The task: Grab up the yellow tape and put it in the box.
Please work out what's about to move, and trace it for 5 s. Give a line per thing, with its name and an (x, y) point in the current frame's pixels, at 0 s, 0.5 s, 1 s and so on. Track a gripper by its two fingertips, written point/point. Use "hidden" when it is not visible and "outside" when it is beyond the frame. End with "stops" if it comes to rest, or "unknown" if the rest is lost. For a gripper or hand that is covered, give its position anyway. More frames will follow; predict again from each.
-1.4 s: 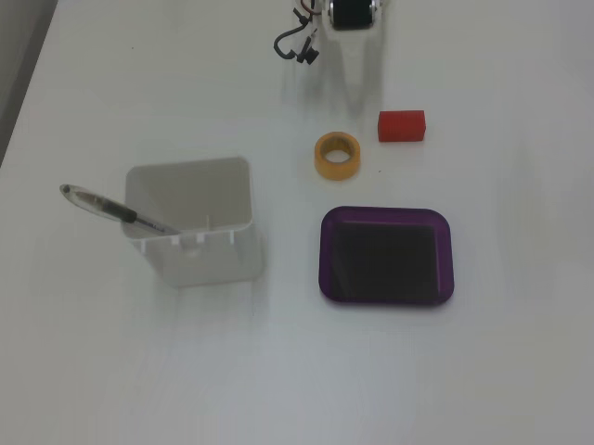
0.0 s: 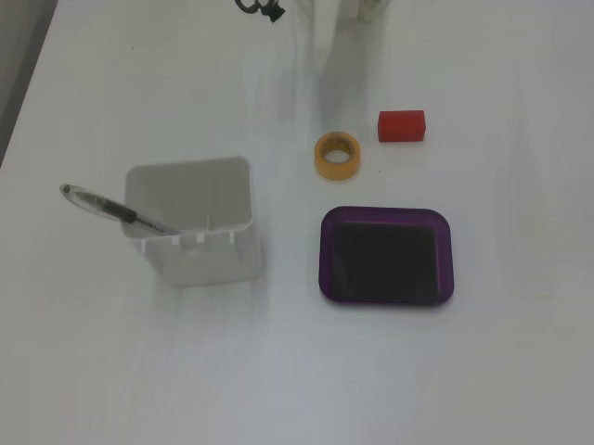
yellow tape roll: (337, 156) (337, 156) (337, 156) (339, 151) (341, 135) (404, 152) (355, 248) (356, 251) (356, 254) stops
gripper: (318, 78)/(319, 80) (314, 117)/(316, 132) (328, 124)/(332, 140) (334, 130)/(338, 145) (336, 126)/(336, 126) (399, 142)/(399, 142) (354, 234)/(354, 235) (352, 233)/(353, 236) (355, 149)/(360, 162) (351, 11)/(355, 17) (347, 40)/(351, 41)

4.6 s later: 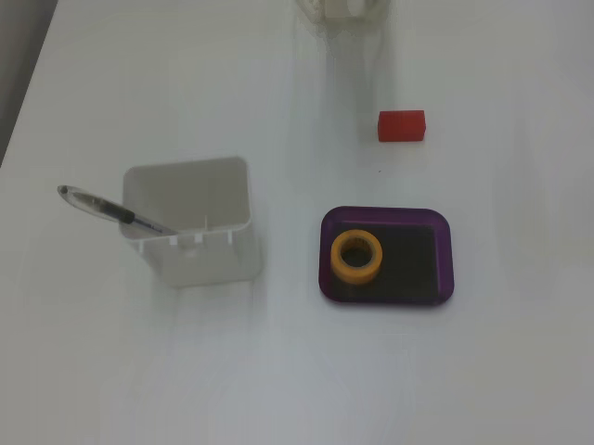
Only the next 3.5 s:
gripper: (349, 10)/(354, 16) (347, 62)/(349, 62) (346, 94)/(346, 99) stops

